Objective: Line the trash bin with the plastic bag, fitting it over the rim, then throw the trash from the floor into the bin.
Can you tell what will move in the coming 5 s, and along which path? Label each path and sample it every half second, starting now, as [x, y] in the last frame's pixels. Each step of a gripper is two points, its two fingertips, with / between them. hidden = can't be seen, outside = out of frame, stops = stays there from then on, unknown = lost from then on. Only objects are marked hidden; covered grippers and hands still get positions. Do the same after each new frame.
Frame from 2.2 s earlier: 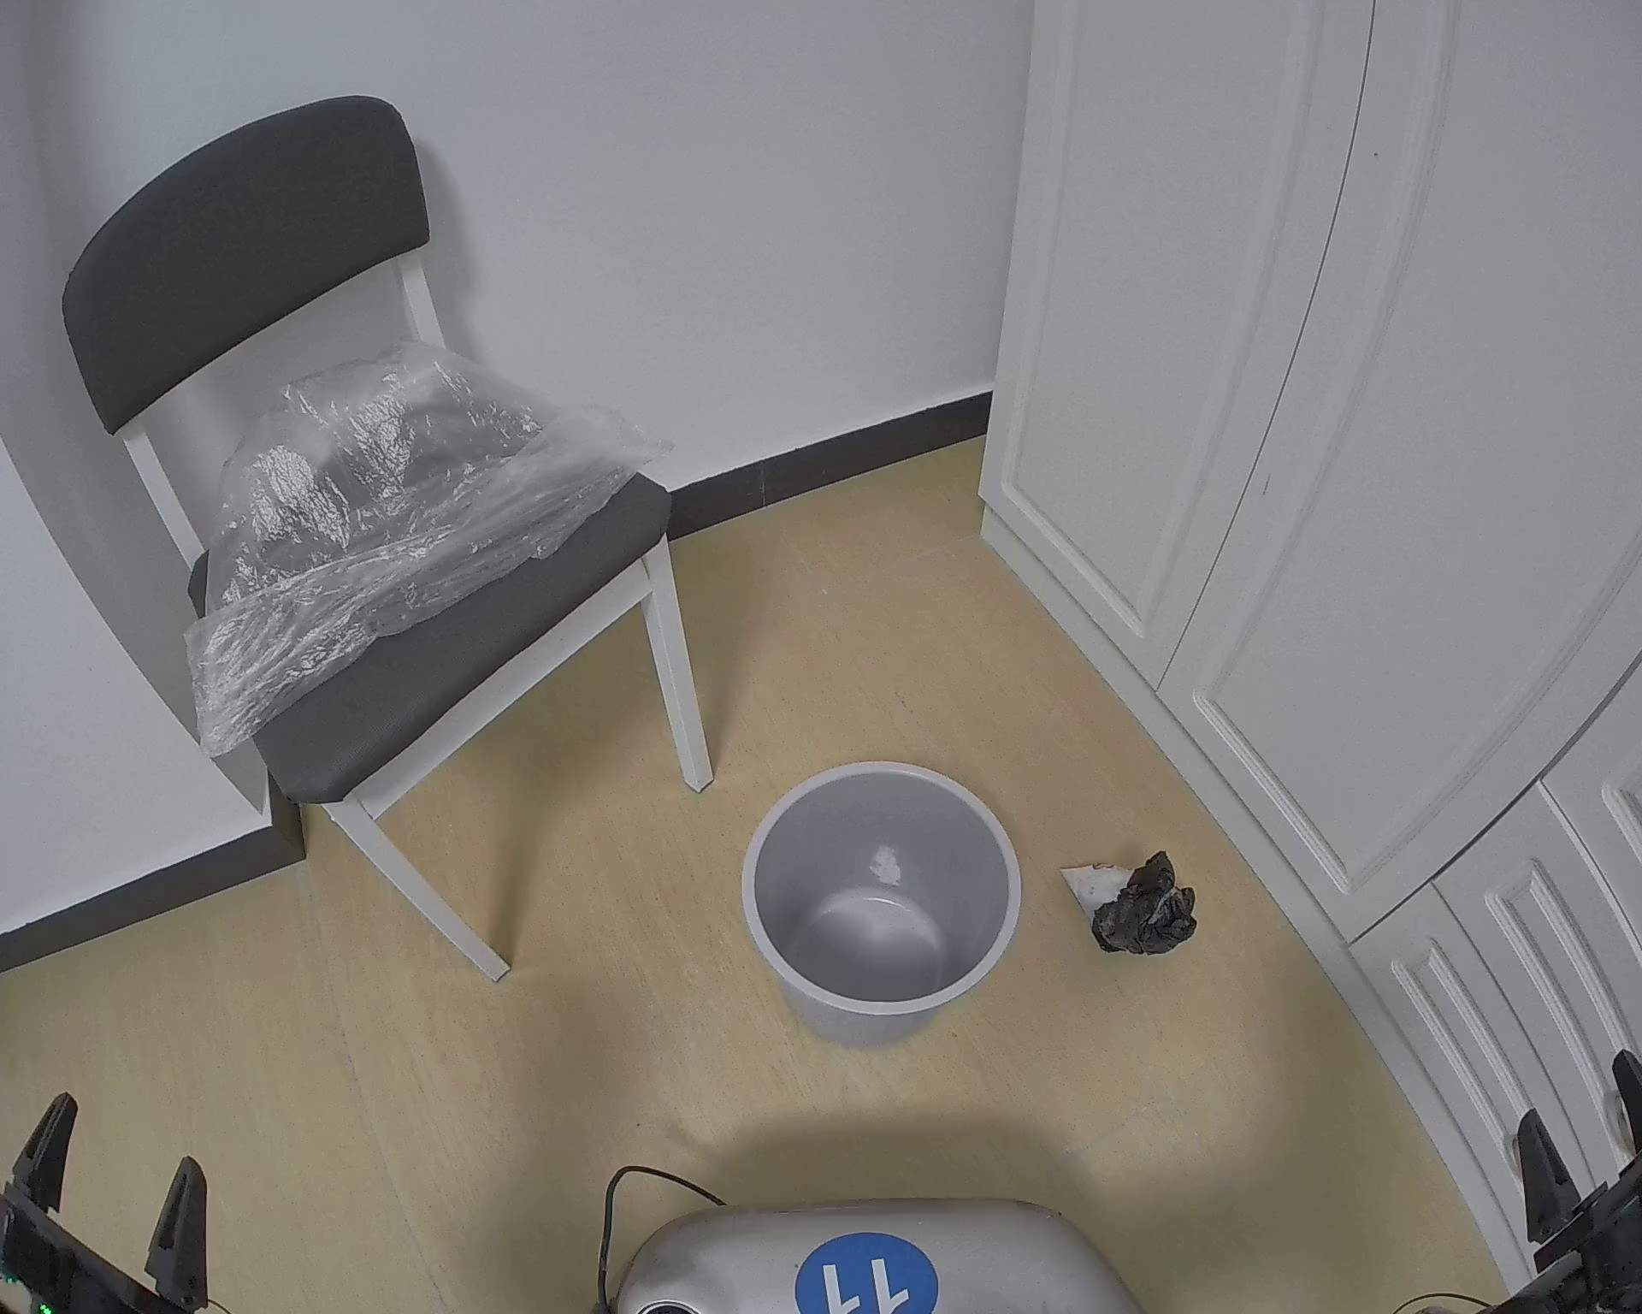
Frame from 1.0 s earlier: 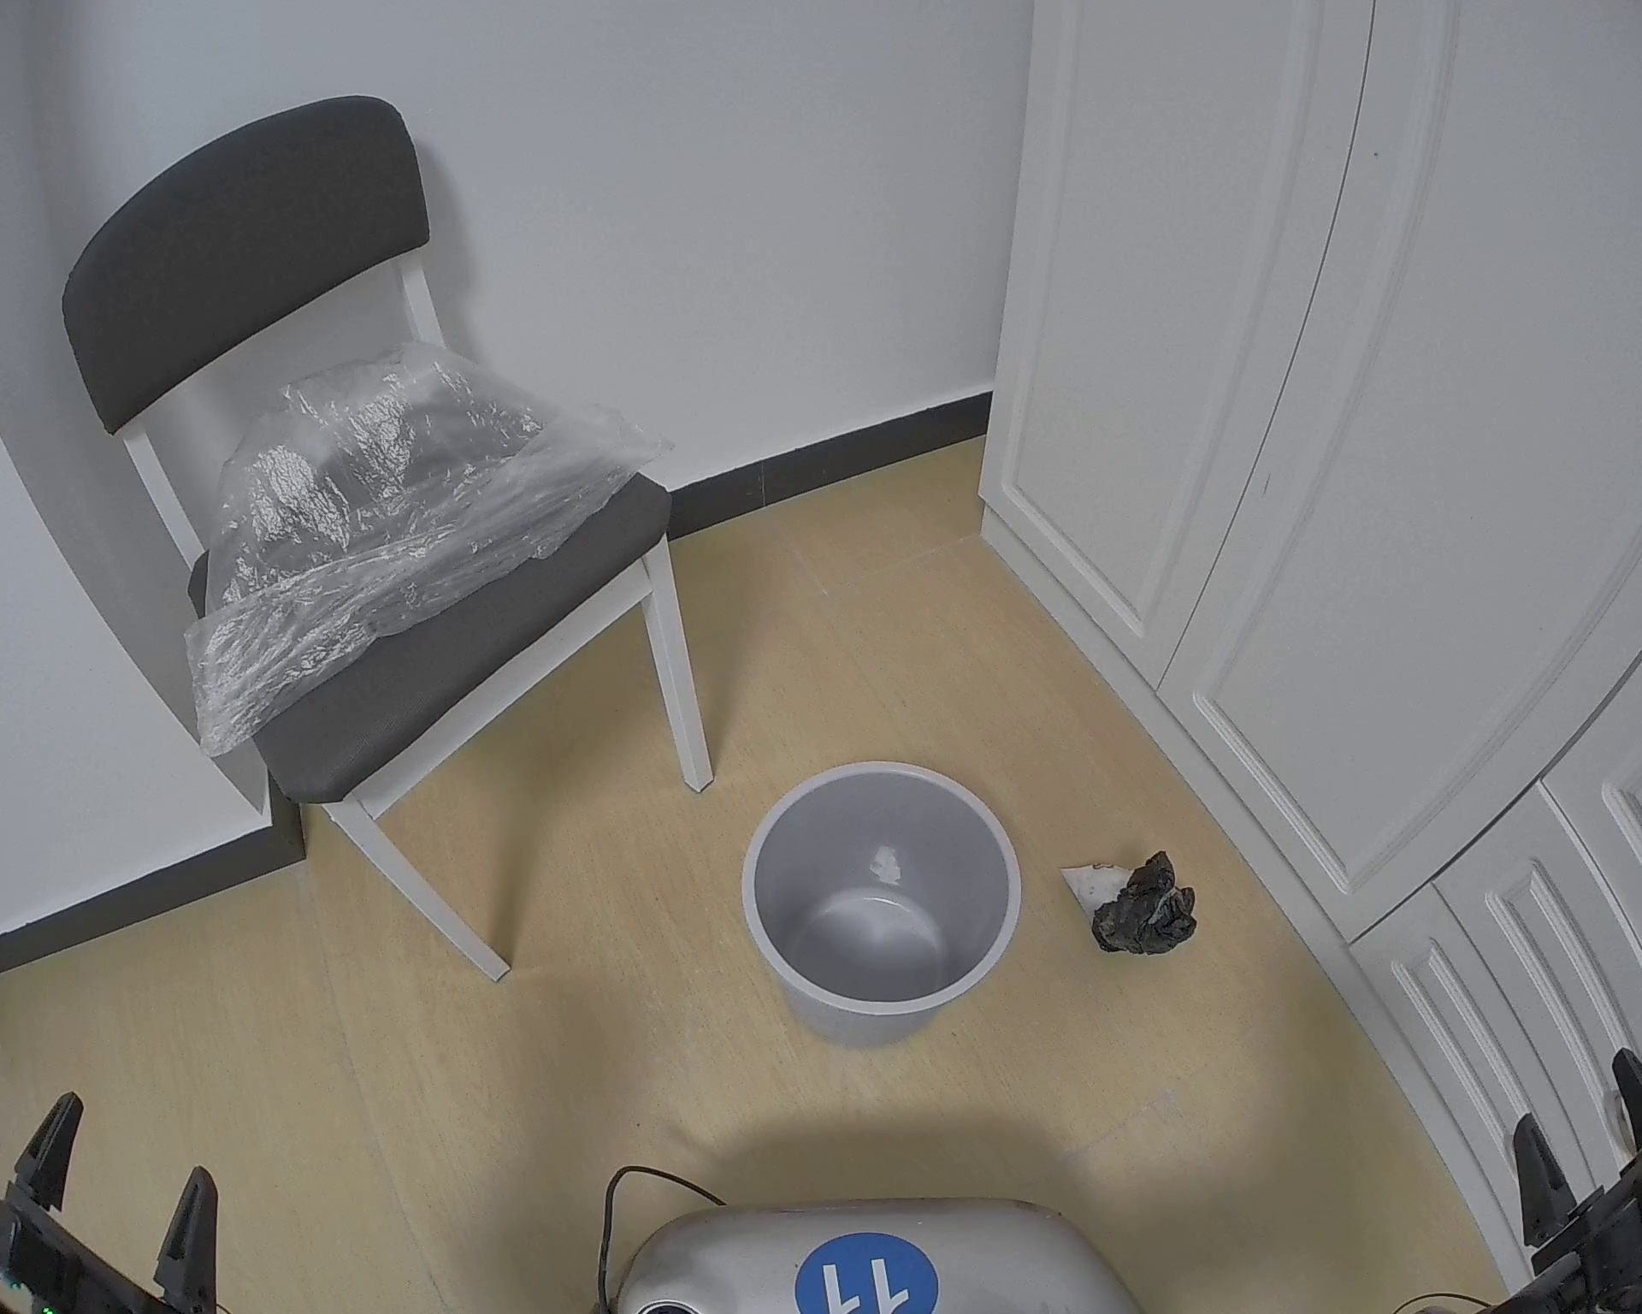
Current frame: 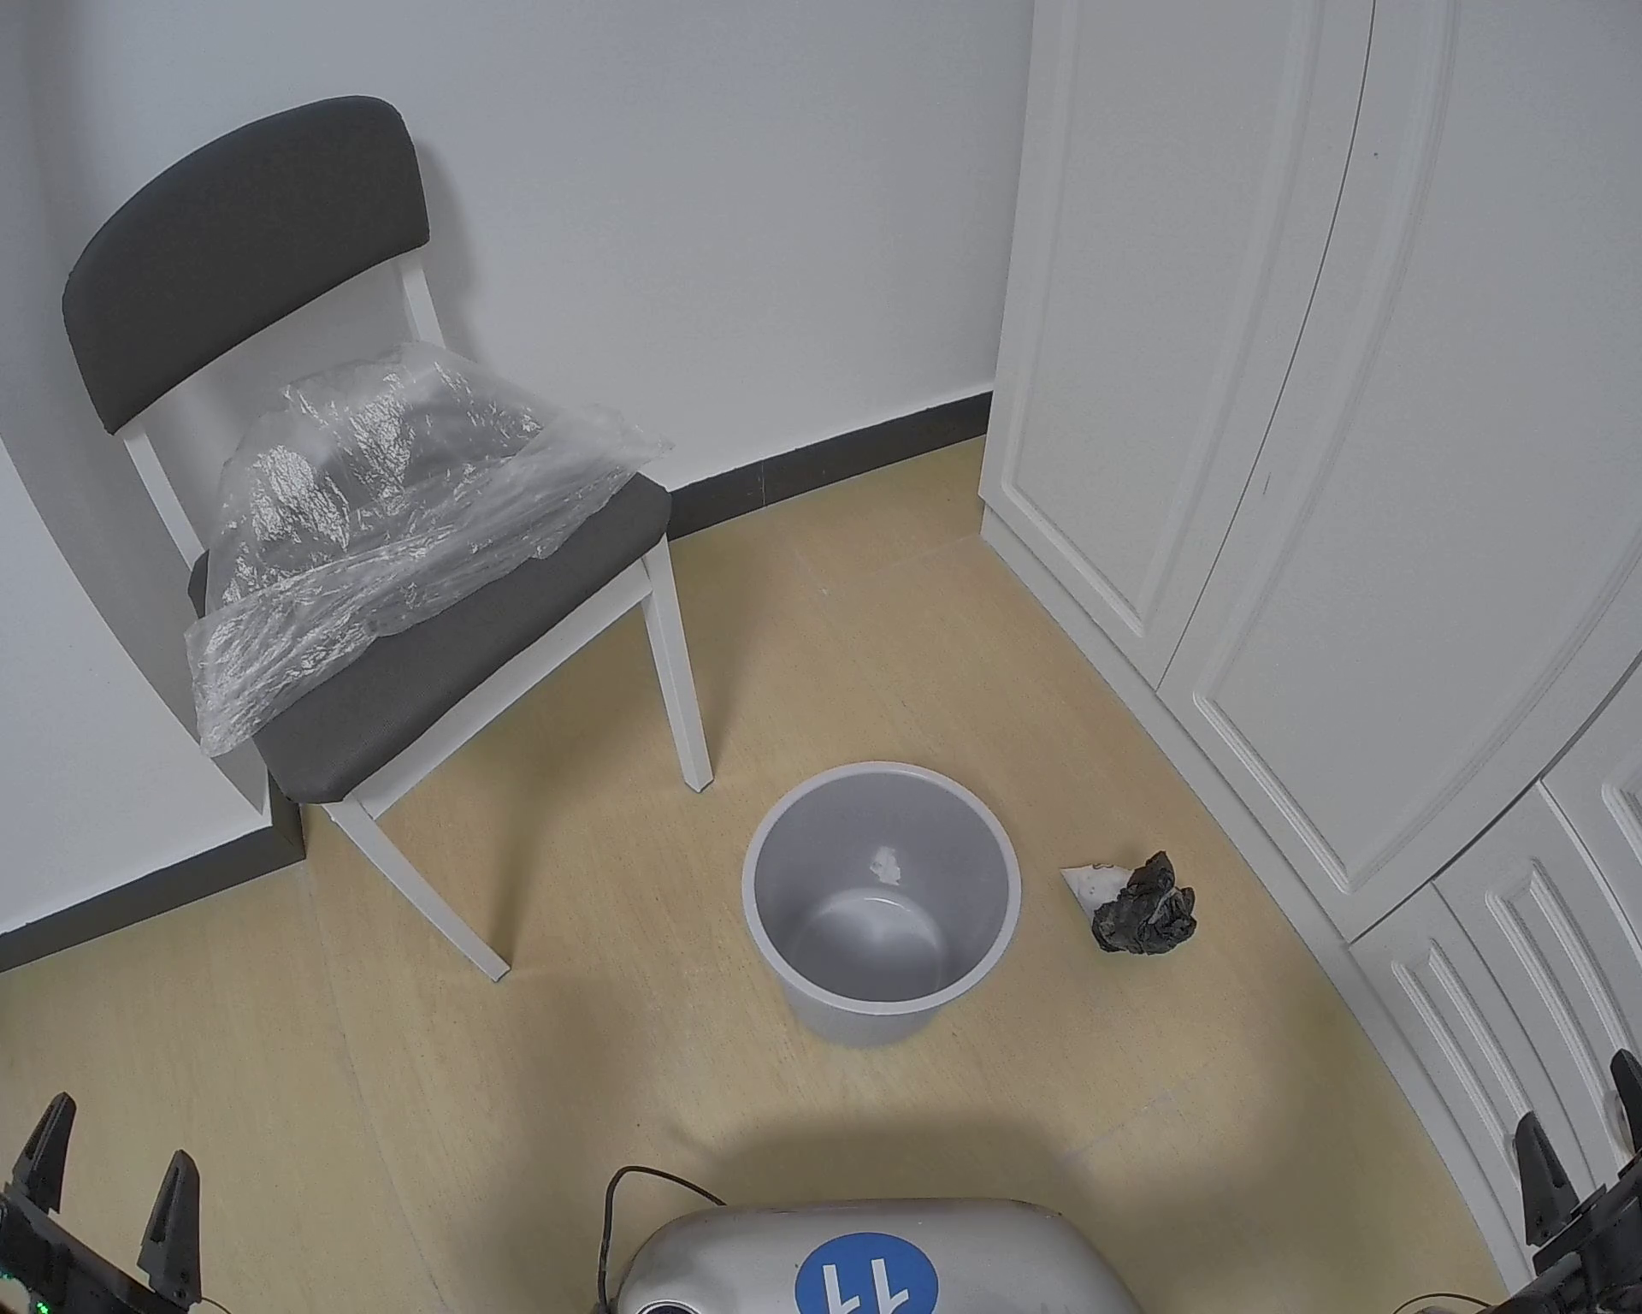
robot's left gripper: [70, 1101]/[182, 1154] [18, 1045]/[130, 1130] [31, 1011]/[141, 1104] [51, 916]/[173, 1008] [77, 738]/[211, 809] [122, 654]/[241, 710] [136, 648]/[241, 693] [146, 600]/[246, 633] [108, 527]/[208, 539] [130, 617]/[231, 645] [142, 674]/[241, 706]
robot's right gripper: [1529, 1117]/[1617, 1058] [1528, 1119]/[1618, 1055] [1572, 1083]/outside outside [1545, 532]/[1612, 582] [1499, 504]/[1575, 556] [1492, 504]/[1569, 557] [1492, 508]/[1569, 560] [1495, 506]/[1572, 560] [1493, 516]/[1570, 567] [1488, 528]/[1566, 576]

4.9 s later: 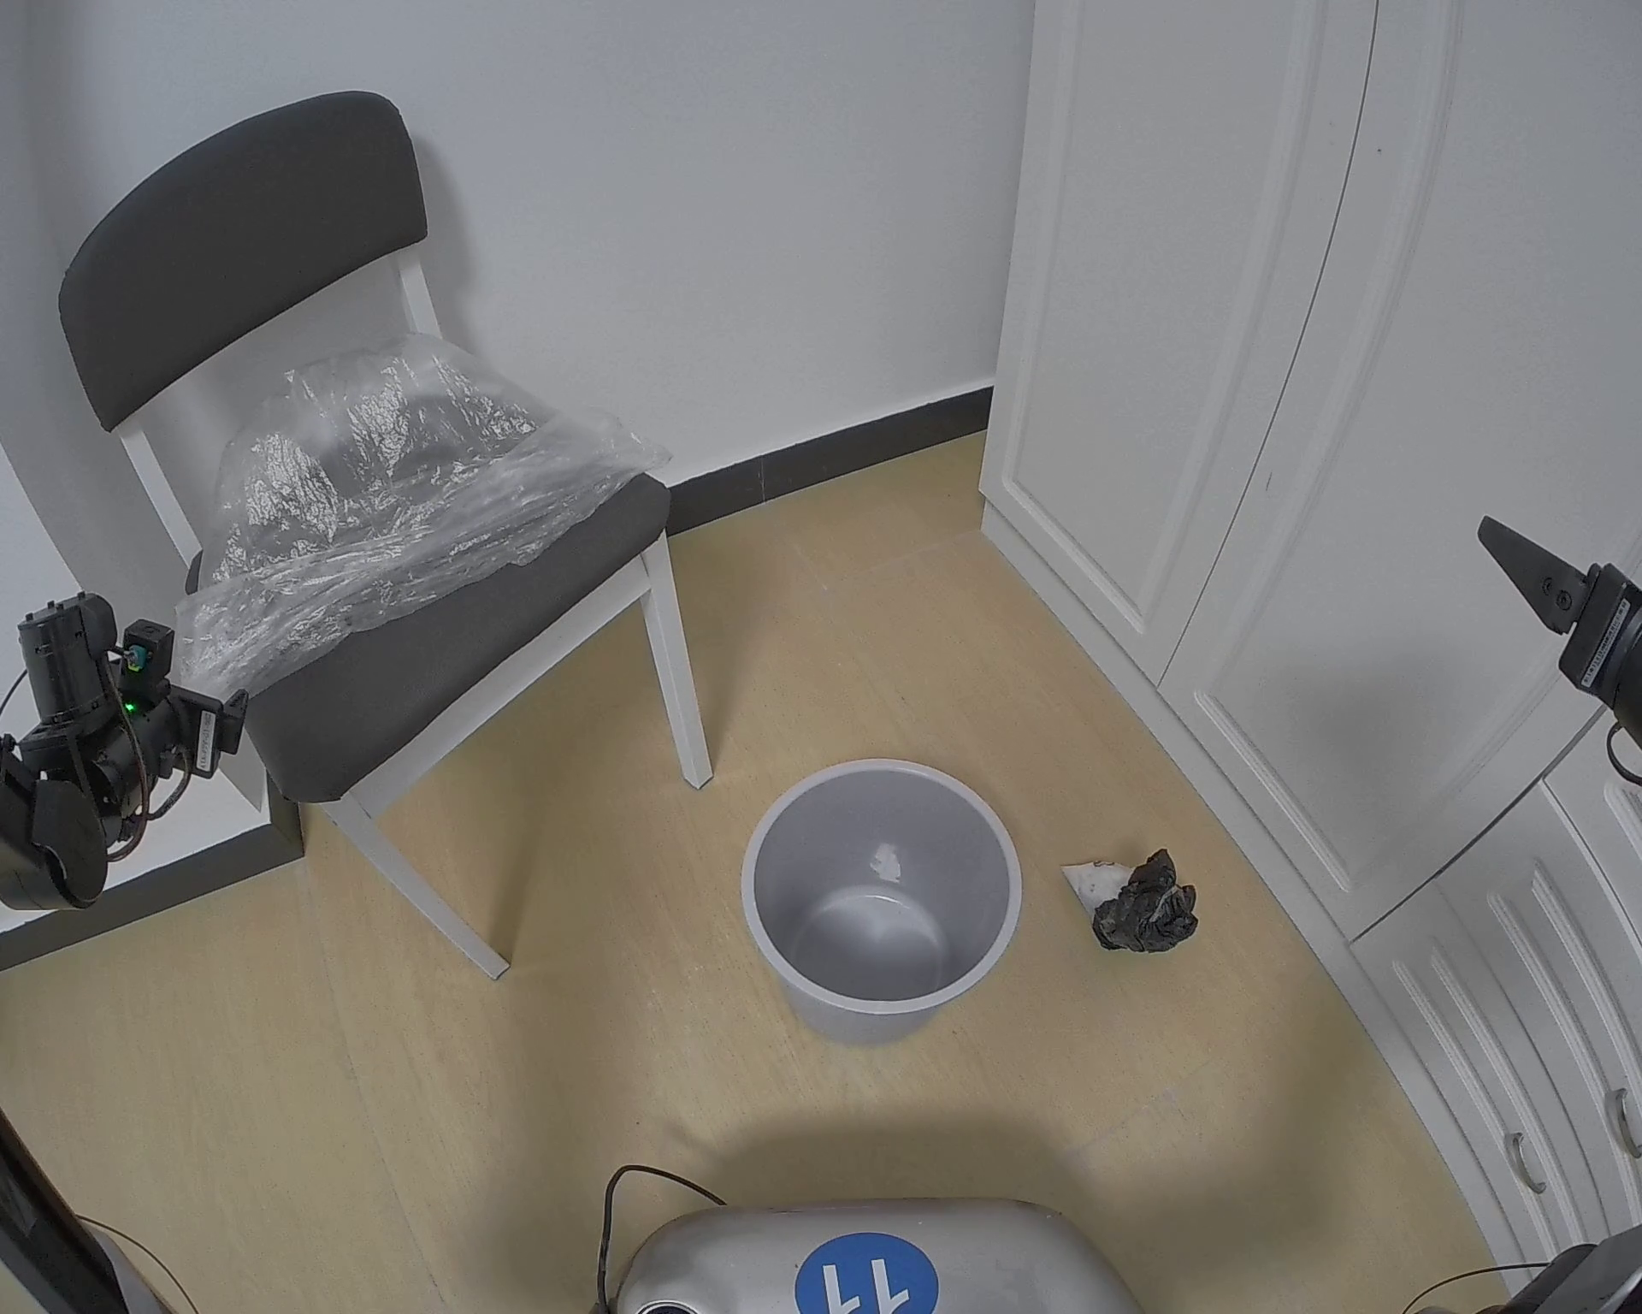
robot's left gripper: [136, 667]/[236, 699] [153, 667]/[251, 695] [133, 590]/[232, 607] [109, 514]/[211, 522] [135, 636]/[237, 657] [180, 658]/[287, 683] [218, 651]/[323, 685] [226, 623]/[331, 652] [230, 612]/[334, 642] [224, 588]/[327, 613] [274, 596]/[281, 598]

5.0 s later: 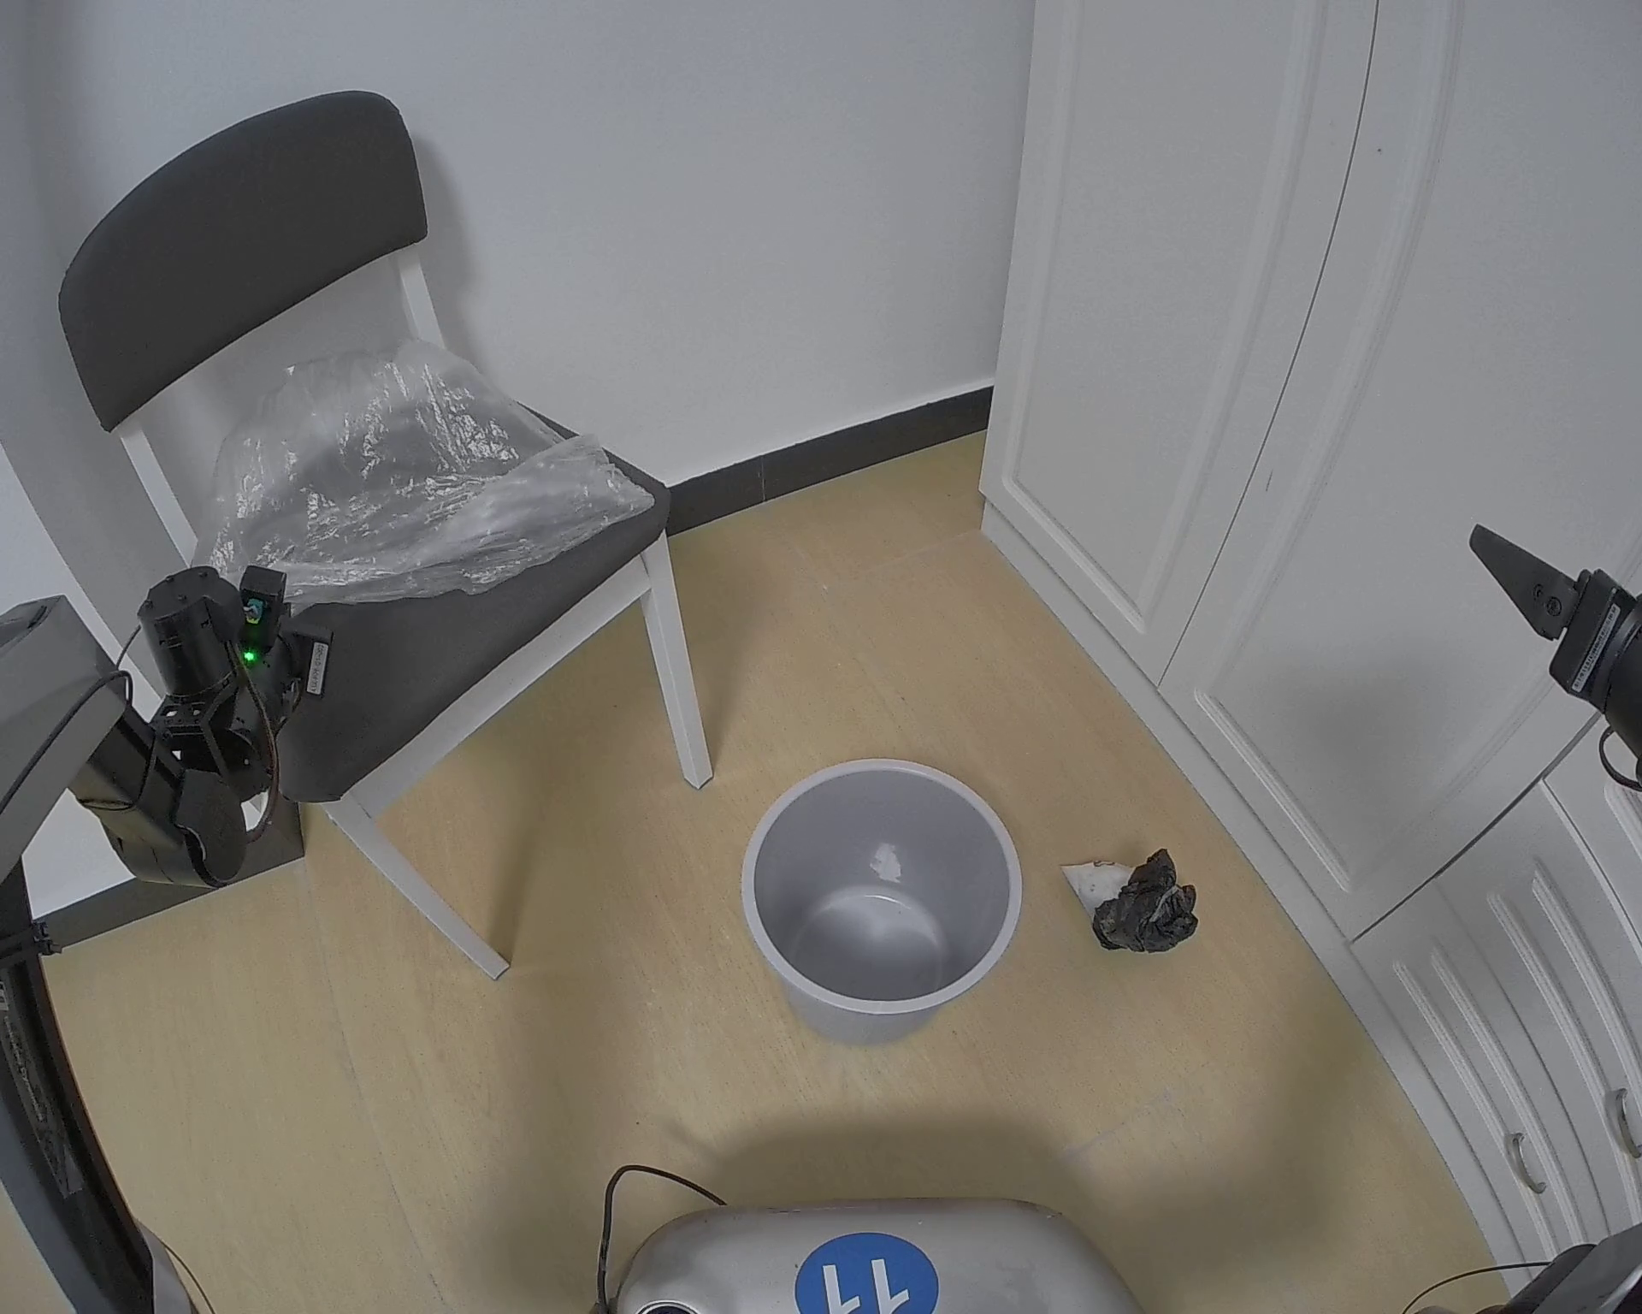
clear plastic bag: [408, 485] [452, 477] [513, 534] [691, 542] [849, 536] [913, 528] [890, 532] [885, 532] [889, 530] [884, 529] [878, 539]
robot's left gripper: [274, 596]/[281, 598] [356, 555]/[362, 558] [491, 452]/[499, 454] [629, 329]/[639, 331] [698, 262]/[709, 264] [731, 214]/[744, 216] [732, 182]/[745, 183] [773, 156]/[788, 157] [795, 156]/[810, 157] [815, 133]/[831, 134] [849, 110]/[866, 111]
robot's right gripper: [1479, 536]/[1559, 583] [1442, 557]/[1526, 598] [1336, 627]/[1429, 647] [1217, 727]/[1319, 733] [1140, 756]/[1241, 786] [1128, 711]/[1225, 753] [1140, 698]/[1230, 747] [1139, 704]/[1227, 753] [1139, 699]/[1219, 740] [1131, 730]/[1212, 765] [1095, 793]/[1186, 810]

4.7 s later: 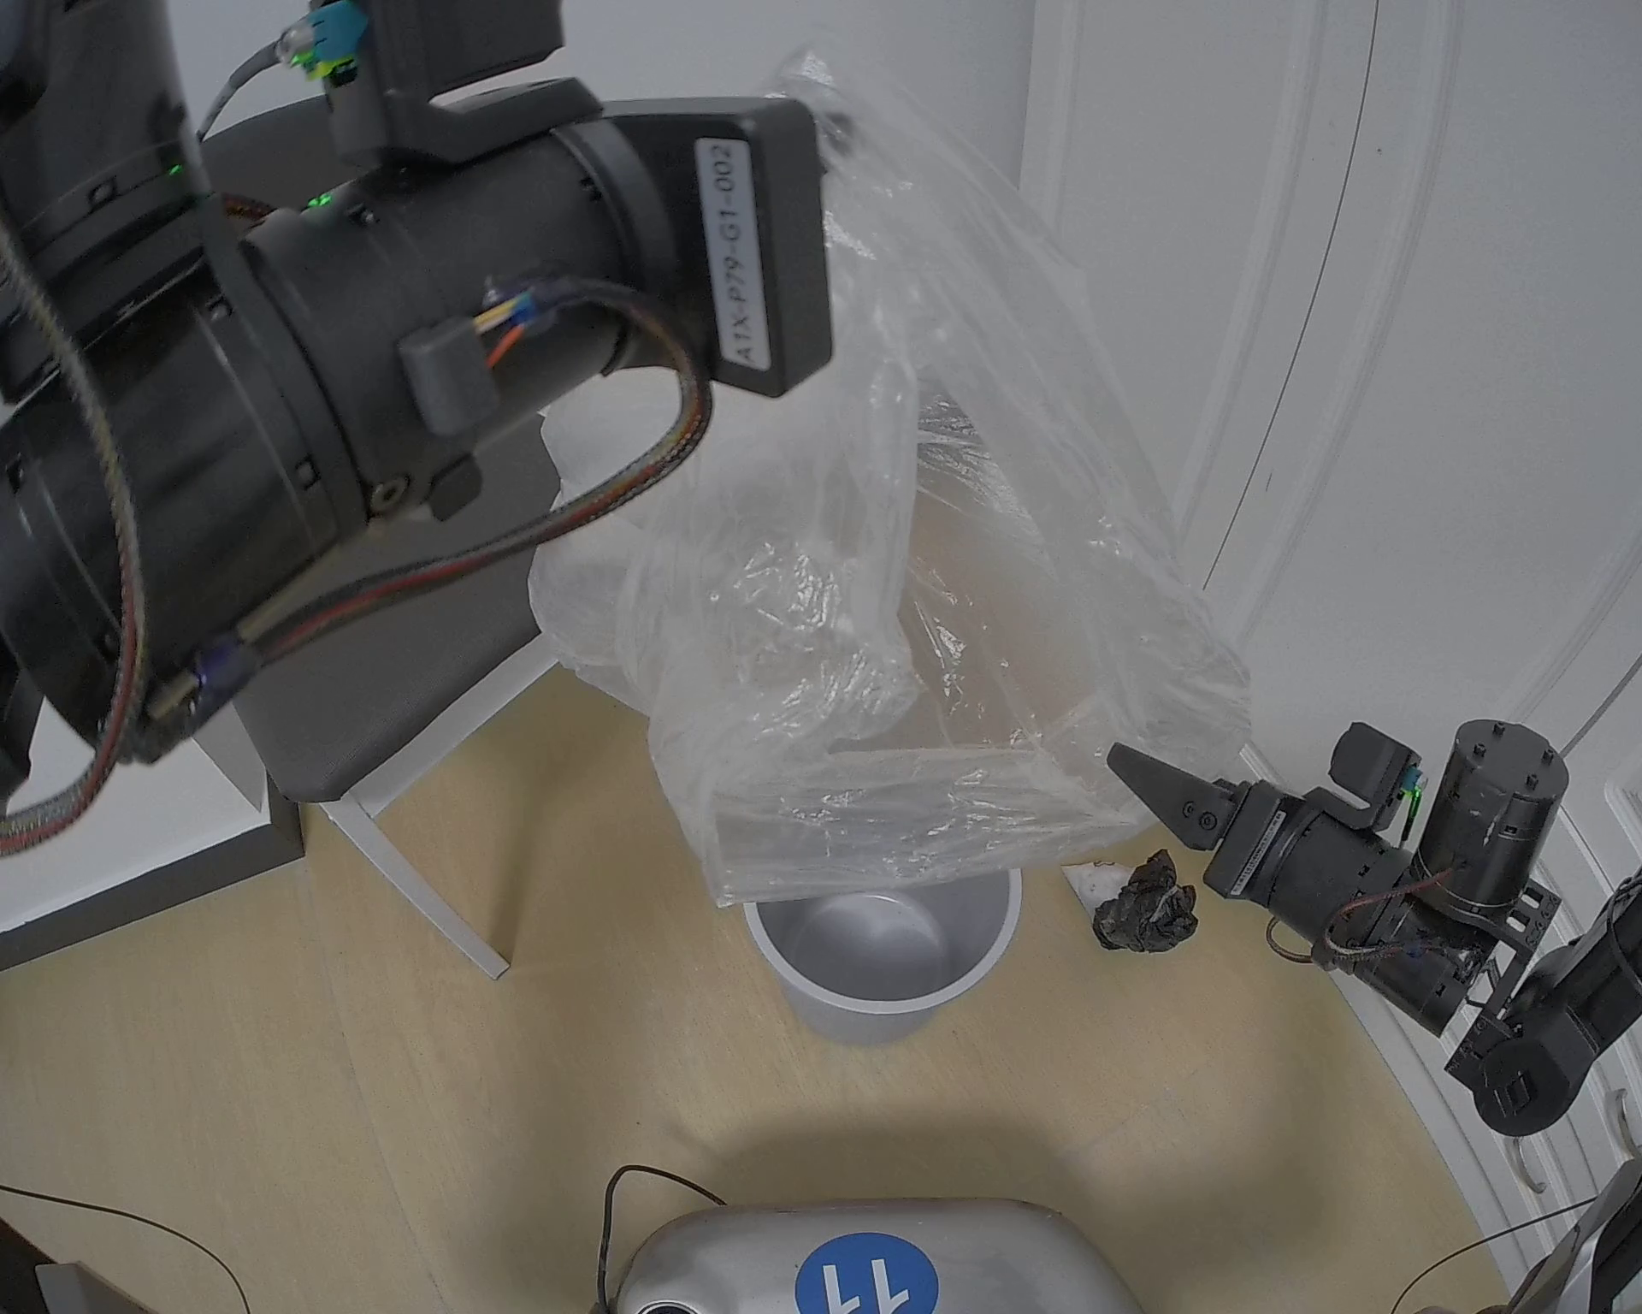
clear plastic bag: [880, 531] [877, 544] [906, 560] [935, 576] [1016, 616] [1006, 744] [954, 791] [935, 823] [918, 852] [914, 861] [919, 868]
robot's left gripper: [823, 127]/[840, 129] [860, 108]/[878, 109] [871, 99]/[889, 99] [869, 125]/[886, 126] [752, 406]/[766, 408] [688, 684]/[699, 687] [630, 767]/[640, 769] [535, 800]/[544, 801] [522, 815]/[530, 817] [494, 816]/[502, 818] [492, 816]/[500, 818]
robot's right gripper: [1118, 755]/[1204, 781] [1085, 814]/[1181, 820] [1072, 822]/[1166, 825] [1129, 798]/[1135, 799] [1260, 667]/[1264, 670] [1312, 672]/[1316, 675] [1263, 679]/[1268, 680] [1273, 763]/[1278, 761] [1327, 791]/[1332, 788] [1341, 788]/[1345, 785] [1343, 790]/[1347, 786]

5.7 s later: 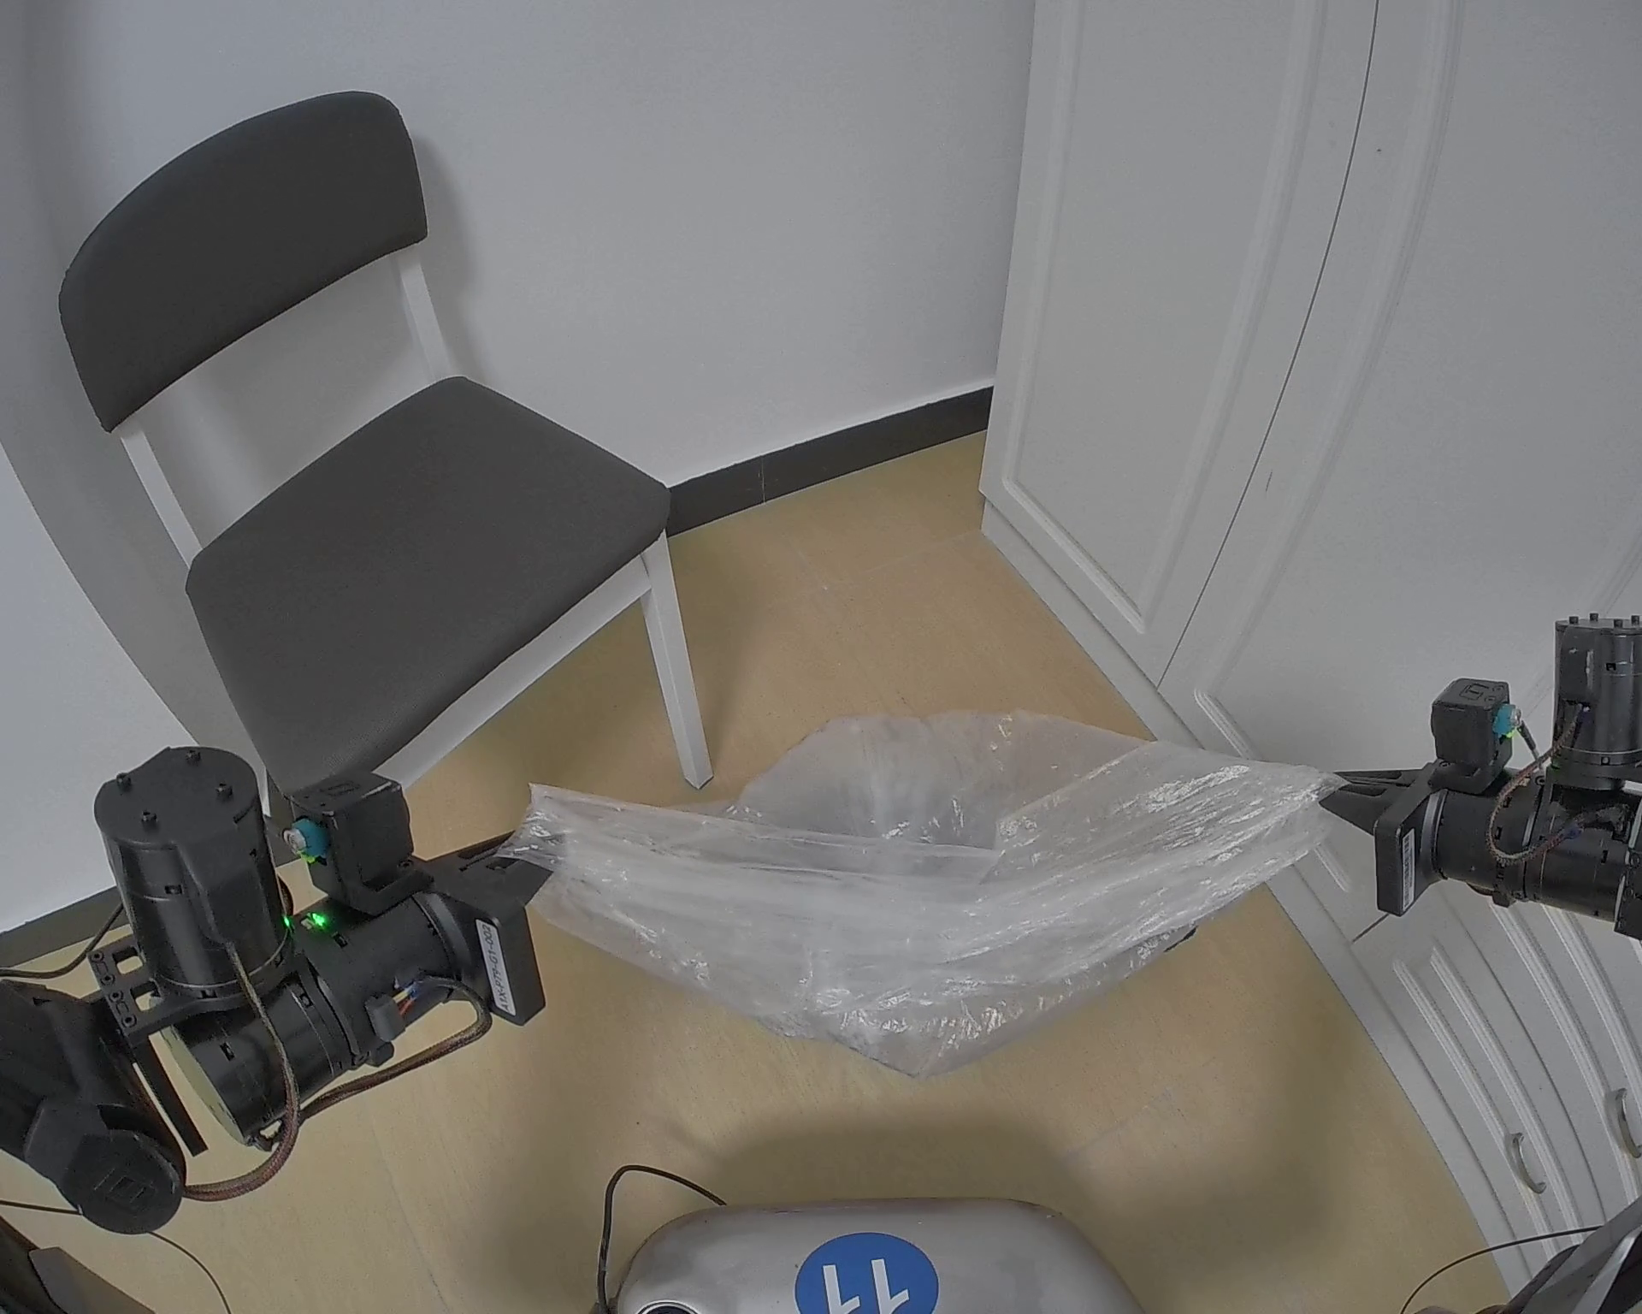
clear plastic bag: [926, 878] [919, 885] [914, 889] [916, 883] [911, 857] [916, 850] [916, 901] [914, 920] [909, 895] [919, 864] [944, 873]
robot's left gripper: [549, 836]/[557, 838] [563, 841]/[571, 844] [569, 813]/[577, 816] [601, 807]/[610, 809] [633, 757]/[642, 758] [703, 760]/[712, 760] [749, 806]/[757, 806] [748, 824]/[755, 823] [714, 768]/[720, 765] [742, 761]/[748, 758] [799, 773]/[805, 771]
robot's right gripper: [1323, 791]/[1327, 787] [1309, 788]/[1313, 784] [1278, 803]/[1283, 798] [1248, 772]/[1254, 768] [1208, 753]/[1214, 750] [1154, 753]/[1160, 751] [1116, 796]/[1122, 794] [1111, 827]/[1116, 826] [1132, 790]/[1137, 791] [1140, 735]/[1145, 736] [1124, 741]/[1128, 742]

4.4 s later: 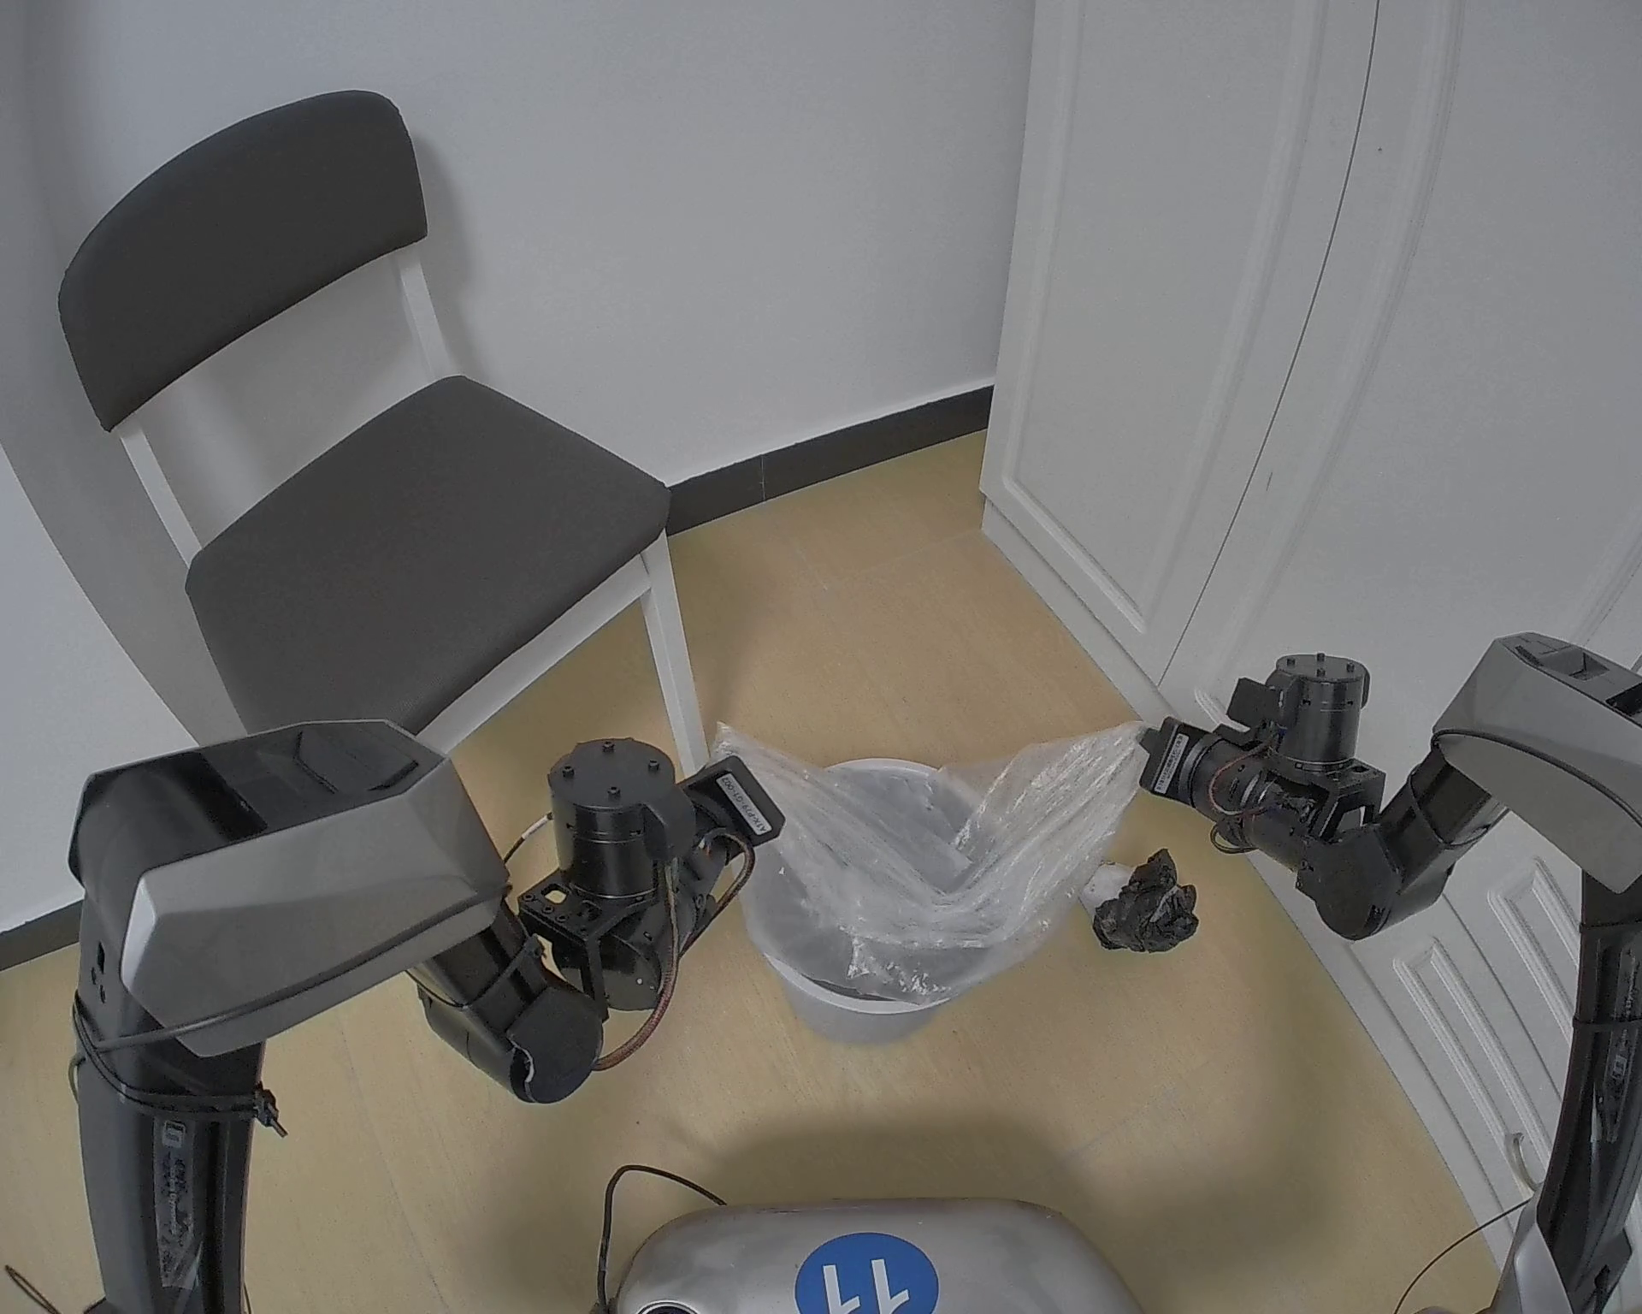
clear plastic bag: [913, 862] [939, 871] [957, 869] [954, 870] [939, 879] [925, 883] [910, 887] [897, 889] [892, 883] stops
robot's left gripper: [725, 761]/[731, 758] [790, 777]/[796, 774] [826, 776]/[832, 774] [831, 760]/[837, 758] [774, 823]/[780, 821] [685, 782]/[691, 779] [700, 807]/[706, 805] [677, 873]/[684, 871] [638, 910]/[644, 909] [604, 907]/[610, 906] [649, 863]/[655, 861]
robot's right gripper: [1142, 735]/[1147, 737] [1127, 739]/[1131, 740] [1126, 734]/[1130, 735] [1127, 715]/[1131, 717] [1106, 764]/[1110, 764] [1092, 736]/[1096, 737] [1070, 806]/[1074, 807] [1111, 828]/[1114, 828] [1166, 800]/[1169, 801] [1186, 778]/[1189, 780] [1147, 763]/[1151, 764]

